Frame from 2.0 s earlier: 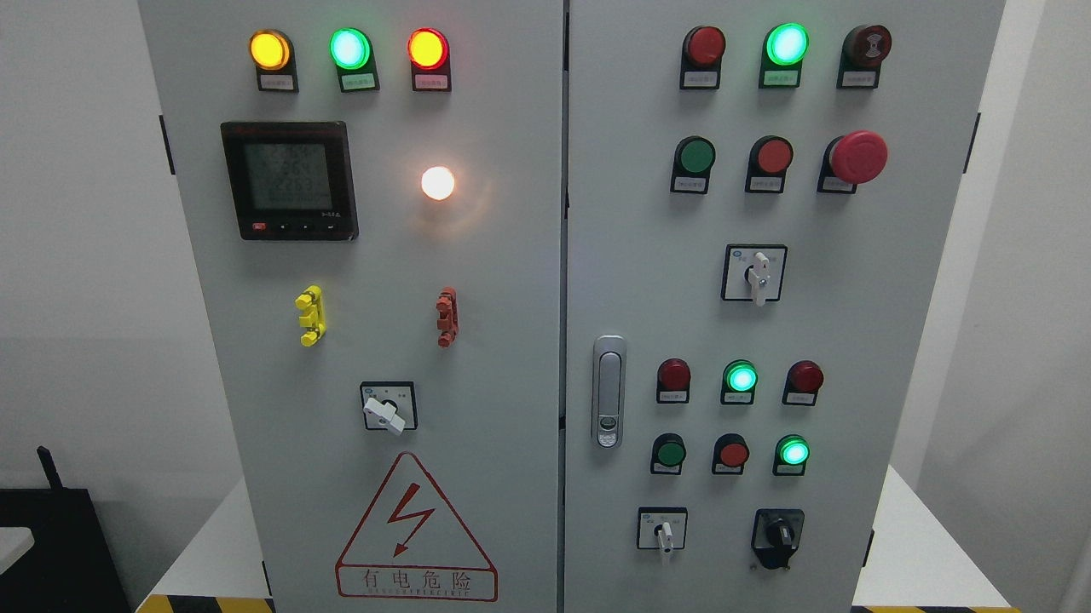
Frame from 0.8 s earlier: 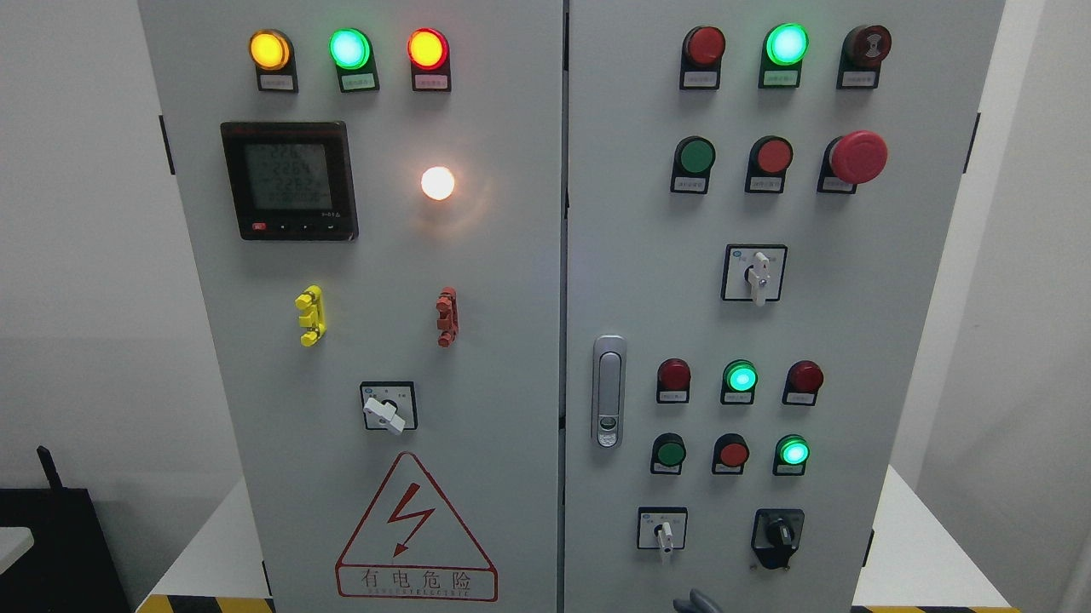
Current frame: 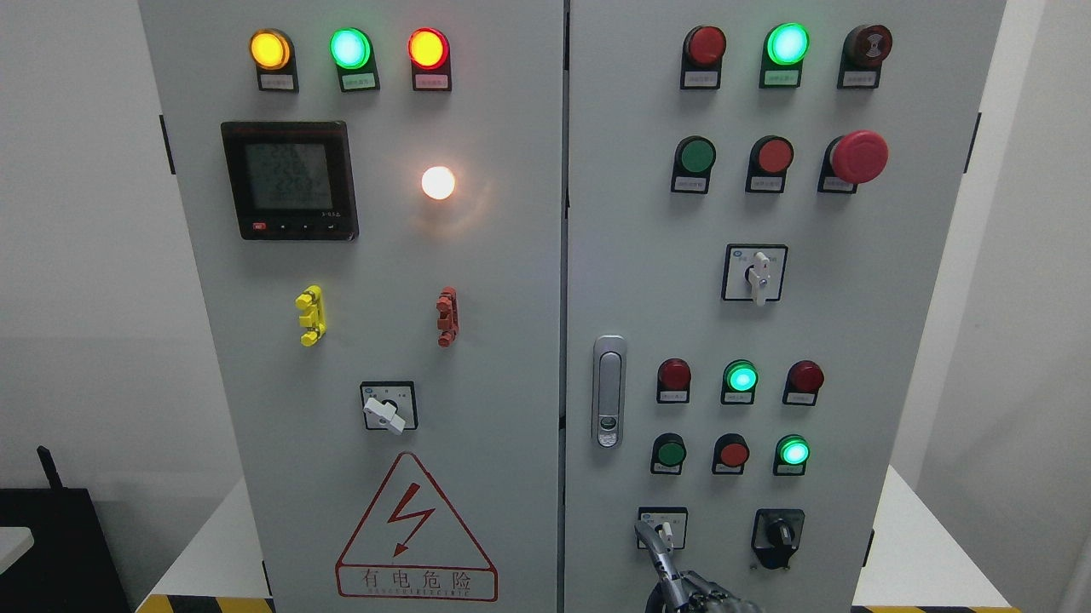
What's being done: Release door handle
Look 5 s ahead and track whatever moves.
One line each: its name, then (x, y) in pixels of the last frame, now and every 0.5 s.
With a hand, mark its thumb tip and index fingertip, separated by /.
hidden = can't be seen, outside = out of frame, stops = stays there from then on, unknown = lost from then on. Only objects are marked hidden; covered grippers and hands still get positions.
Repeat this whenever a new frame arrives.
grey five-fingered robot hand: (603, 611)/(639, 524) (581, 601)/(612, 497) (581, 566)/(614, 467) (580, 551)/(608, 450) (578, 539)/(605, 440) (576, 530)/(605, 434) (579, 528)/(606, 433) (580, 528)/(607, 433) (580, 530)/(607, 434) stops

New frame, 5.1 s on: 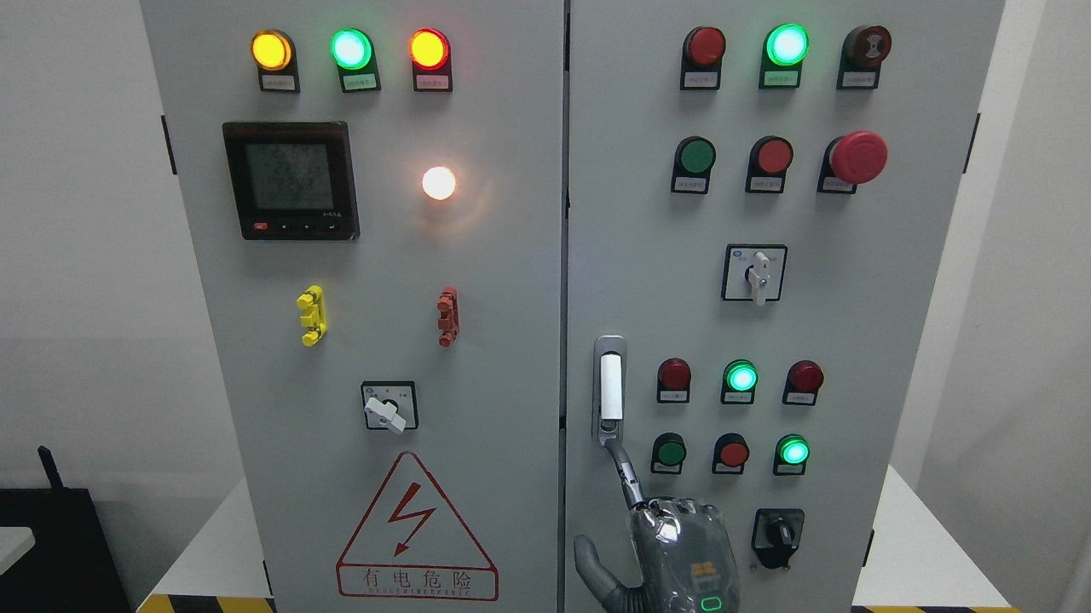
grey five-fingered robot hand: (581, 538)/(609, 439) (580, 535)/(605, 456) (579, 533)/(602, 472) (574, 530)/(607, 496) (567, 524)/(626, 526) (572, 501)/(641, 520) (575, 471)/(641, 491) (578, 447)/(641, 469) (582, 435)/(641, 460) (586, 424)/(641, 451) (590, 417)/(643, 448)

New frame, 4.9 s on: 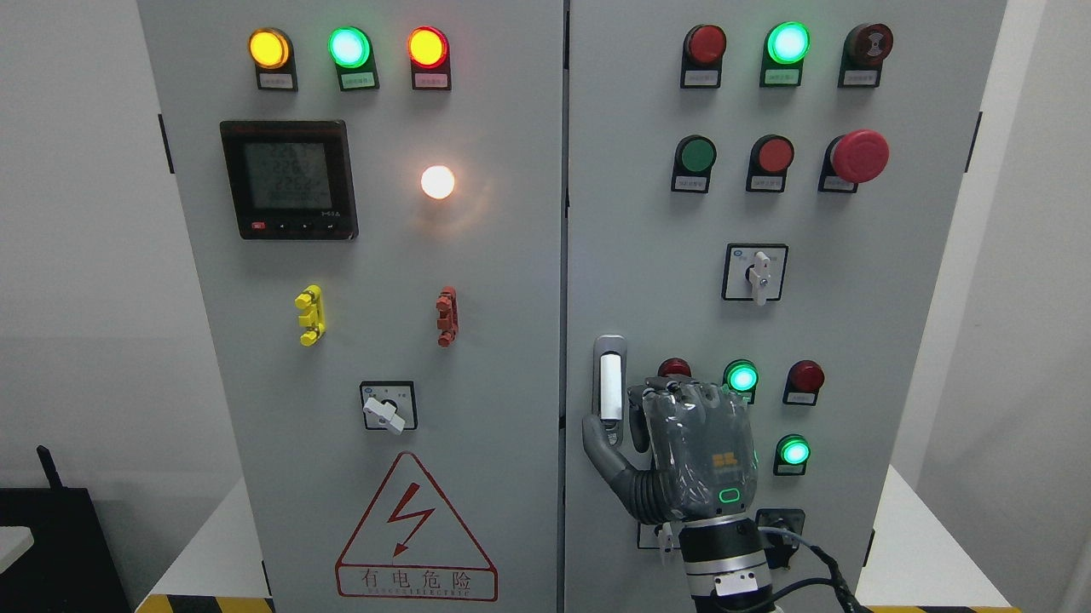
silver door handle lever: (610, 387) (612, 387) (615, 387) (617, 387) (619, 387) (621, 386) (625, 384) (627, 381) (630, 379) stops
grey five-fingered robot hand: (590, 417)/(643, 448) (593, 417)/(644, 448) (600, 412)/(646, 448) (603, 410)/(648, 448) (606, 410)/(650, 448) (610, 408)/(654, 448) (617, 406)/(661, 447) (625, 404)/(667, 446) (634, 401)/(674, 445) (640, 398)/(679, 442) (645, 393)/(684, 435)

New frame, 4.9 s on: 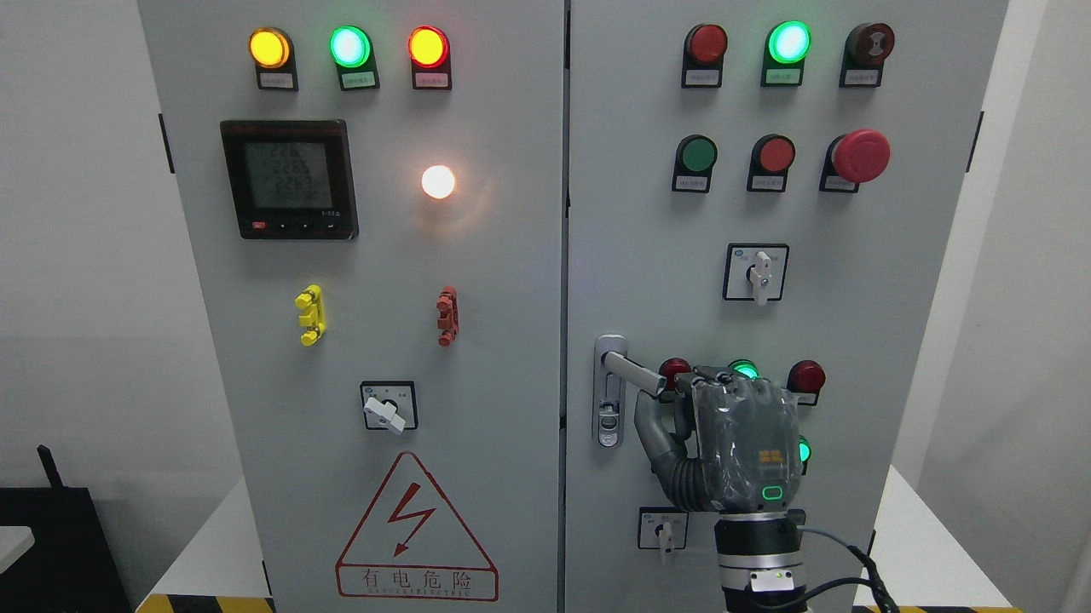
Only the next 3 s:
grey five-fingered robot hand: (644, 393)/(684, 436) (646, 390)/(685, 433) (647, 401)/(688, 442) (663, 424)/(705, 441) (688, 455)/(734, 431) (709, 465)/(743, 402) (730, 469)/(778, 380)

